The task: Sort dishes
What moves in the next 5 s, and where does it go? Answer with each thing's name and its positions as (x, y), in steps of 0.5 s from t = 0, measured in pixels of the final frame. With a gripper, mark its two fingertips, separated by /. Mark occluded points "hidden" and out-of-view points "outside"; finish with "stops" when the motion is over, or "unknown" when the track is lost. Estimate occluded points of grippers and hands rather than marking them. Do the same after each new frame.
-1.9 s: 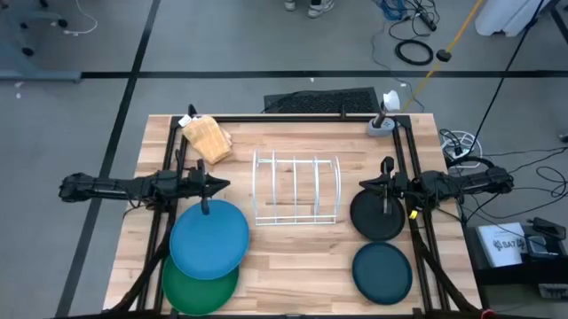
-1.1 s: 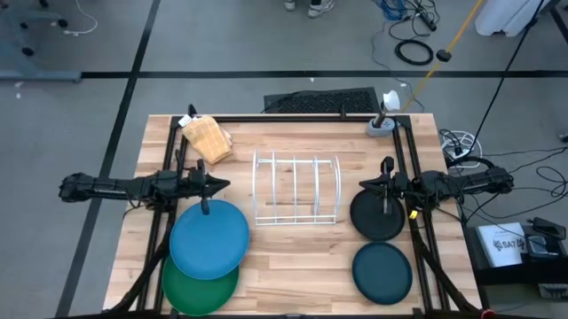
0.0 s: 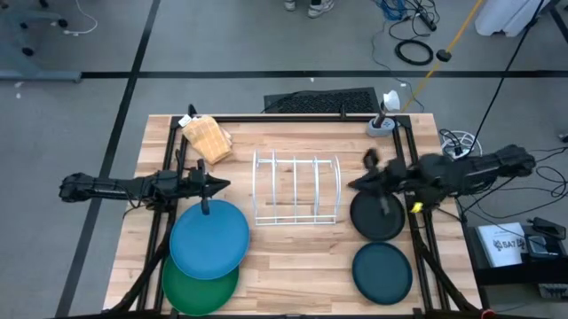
light blue plate: (209, 238) (209, 238) (209, 238) (209, 238) (209, 237) (209, 236) (213, 229) (234, 200) (260, 173) (271, 171) (251, 175)
robot's left gripper: (229, 183)/(229, 184) (229, 182)/(229, 183) (229, 190)/(229, 191) (229, 186)/(229, 187) (229, 183)/(229, 184) (228, 181)/(228, 182) (184, 171)/(183, 172) (153, 177)/(147, 186) (156, 180)/(150, 190) (158, 180)/(152, 190) (164, 181)/(158, 191)
robot's right gripper: (343, 191)/(343, 191) (270, 255)/(270, 255) (239, 268)/(237, 265) (241, 265)/(235, 257) (238, 255)/(237, 254) (234, 257)/(234, 257) (241, 254)/(241, 254) (252, 232)/(252, 231) (273, 212)/(273, 212) (277, 216)/(277, 216) (265, 222)/(265, 222)

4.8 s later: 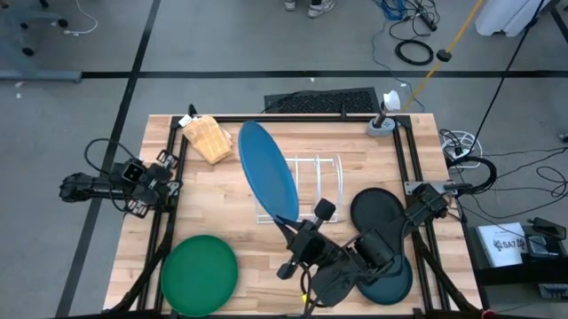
light blue plate: (268, 173) (237, 150) (245, 104) (272, 98) (277, 113) (282, 128) (273, 147) (268, 162) (267, 169) (266, 172) (266, 176)
robot's left gripper: (159, 180)/(153, 190) (169, 182)/(162, 191) (172, 183)/(166, 192) (182, 186)/(174, 194) (190, 178)/(185, 187) (194, 171)/(191, 180) stops
robot's right gripper: (276, 217)/(276, 217) (254, 194)/(254, 194) (259, 149)/(259, 148) (337, 125)/(337, 125) (323, 163)/(323, 163) (291, 169)/(291, 169) (274, 184)/(274, 184) (267, 195)/(267, 195) (267, 198)/(267, 198) stops

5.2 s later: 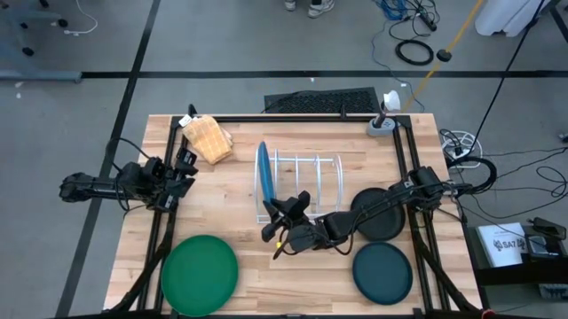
green plate: (200, 275) (200, 275) (200, 275) (200, 275) (200, 275) (200, 275) (200, 275) (200, 275) (200, 275) (204, 269) (209, 262)
robot's right gripper: (264, 201)/(267, 199) (261, 199)/(269, 192) (263, 196)/(271, 187) (265, 202)/(272, 191) (257, 267)/(256, 253) (237, 285)/(234, 274) (239, 291)/(232, 283) (238, 287)/(231, 280) (237, 290)/(230, 283) (234, 290)/(230, 286) (234, 290)/(232, 287)

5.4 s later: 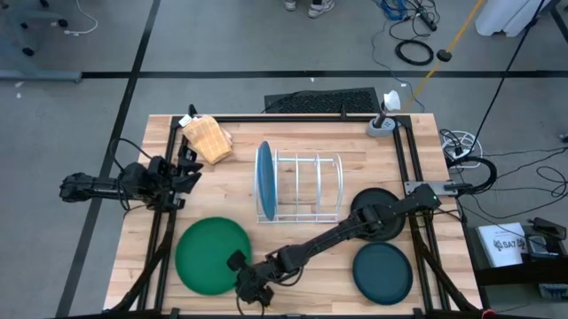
green plate: (213, 256) (210, 240) (202, 218) (200, 188) (222, 156) (240, 153) (234, 170) (280, 159) (290, 156) (289, 155) (276, 157)
robot's left gripper: (202, 165)/(200, 174) (171, 169)/(166, 178) (129, 184)/(124, 195) (135, 186)/(129, 196) (141, 186)/(135, 196) (159, 189)/(153, 198) (179, 189)/(172, 198) (181, 189)/(174, 198) (183, 183)/(177, 192) (186, 180)/(180, 189) (186, 179)/(181, 189)
robot's right gripper: (235, 286)/(234, 286) (228, 283)/(228, 283) (217, 263)/(217, 263) (209, 242)/(209, 242) (223, 214)/(223, 214) (237, 204)/(237, 204) (228, 220)/(228, 220) (284, 204)/(284, 204) (306, 199)/(306, 198) (289, 192)/(289, 192) (284, 186)/(284, 186)

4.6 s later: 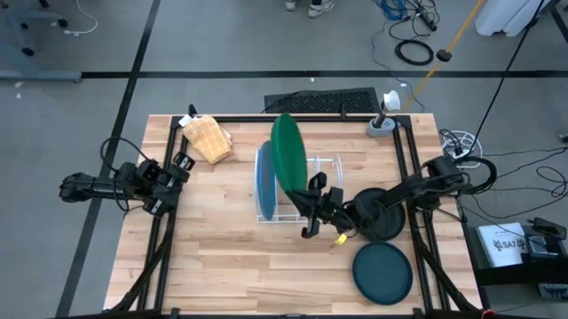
light blue plate: (266, 181) (255, 181) stops
green plate: (289, 155) (275, 158) (272, 160) (271, 169) (272, 181) (273, 183) (276, 181) (273, 178) stops
white wire dish rack: (298, 189) (287, 189) stops
robot's right gripper: (287, 189)/(287, 189) (282, 187)/(282, 187) (272, 187)/(272, 187) (267, 191)/(267, 191) (265, 196)/(268, 191) (268, 192)/(275, 183) (269, 183)/(281, 174) (266, 182)/(278, 174) (268, 183)/(281, 175) (285, 221)/(296, 210) (300, 218)/(311, 206)

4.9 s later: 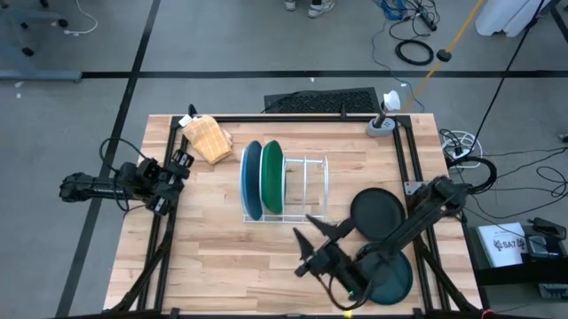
black plate: (377, 214) (377, 214) (377, 214) (377, 214) (377, 214) (377, 214) (377, 214) (377, 208) (344, 195) (310, 182) (290, 175)
robot's left gripper: (187, 175)/(183, 185) (189, 174)/(186, 184) (201, 169)/(199, 178) (211, 174)/(210, 183) (211, 174)/(210, 183) (210, 171)/(208, 180) (206, 168)/(204, 176) stops
robot's right gripper: (295, 227)/(306, 215) (321, 209)/(327, 190) (349, 185)/(351, 168) (348, 201)/(351, 190) (345, 221)/(352, 210) (350, 231)/(358, 221) (352, 231)/(360, 222) (358, 224)/(359, 223) (350, 201)/(350, 201) (314, 183)/(315, 182) (280, 213)/(280, 213)

